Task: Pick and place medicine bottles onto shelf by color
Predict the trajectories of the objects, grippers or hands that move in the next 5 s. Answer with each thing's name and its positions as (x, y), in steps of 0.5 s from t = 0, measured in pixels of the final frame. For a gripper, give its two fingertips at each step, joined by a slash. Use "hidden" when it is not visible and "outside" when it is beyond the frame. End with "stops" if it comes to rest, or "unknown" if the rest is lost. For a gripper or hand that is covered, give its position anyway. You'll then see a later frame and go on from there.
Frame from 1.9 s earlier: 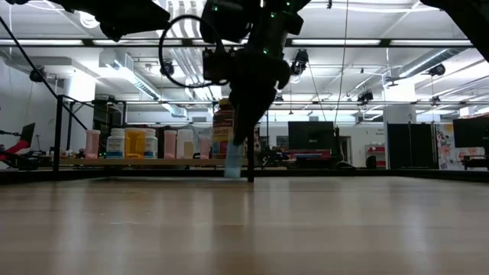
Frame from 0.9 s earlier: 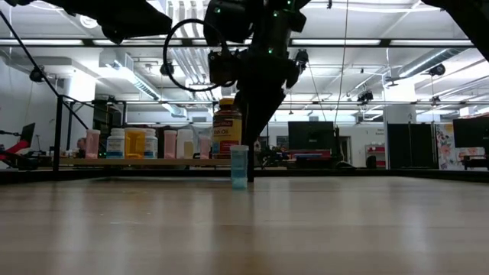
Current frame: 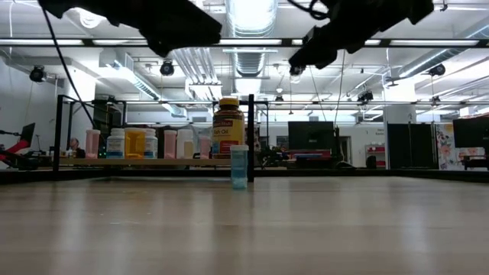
translucent blue pill bottle: (239, 167) (239, 167) (239, 167) (239, 167) (239, 167) (239, 167) (237, 161) (224, 128) (198, 94) (170, 87) (151, 121)
robot's left gripper: (216, 38)/(216, 30) (244, 88)/(249, 80) (242, 131)/(248, 133) (236, 143)/(242, 146) (238, 153)/(245, 157) (240, 145)/(245, 148) (241, 146)/(244, 147) (237, 126)/(239, 126) (194, 59)/(196, 58) (165, 83)/(170, 83) (150, 109)/(156, 110)
robot's right gripper: (302, 52)/(291, 60) (312, 42)/(299, 50) (315, 50)/(302, 57) stops

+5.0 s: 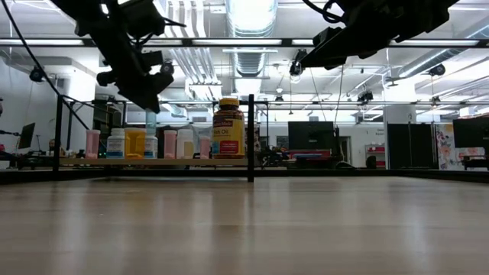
translucent blue pill bottle: (151, 121) (154, 129) (156, 137) (159, 145) stops
robot's left gripper: (150, 109)/(156, 110) (156, 121)/(163, 122) (159, 130)/(165, 132) (159, 133)/(165, 134) (158, 132)/(167, 135) (161, 119)/(170, 120) (187, 53)/(191, 44) outside (102, 32)/(101, 32) (102, 58)/(102, 57) (103, 51)/(102, 51)
robot's right gripper: (317, 53)/(303, 60) (317, 53)/(303, 60) (317, 53)/(303, 60) (317, 54)/(303, 60) (317, 54)/(304, 61) (316, 52)/(302, 58) (312, 43)/(301, 44) (342, 28)/(330, 29) (374, 8)/(363, 10) (391, 11)/(384, 11) (390, 16)/(387, 17)

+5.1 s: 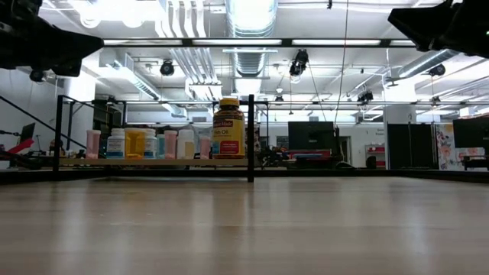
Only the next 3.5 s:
robot's right gripper: (388, 19)/(385, 21) (384, 43)/(380, 47) (384, 76)/(379, 78) (389, 74)/(381, 79) stops

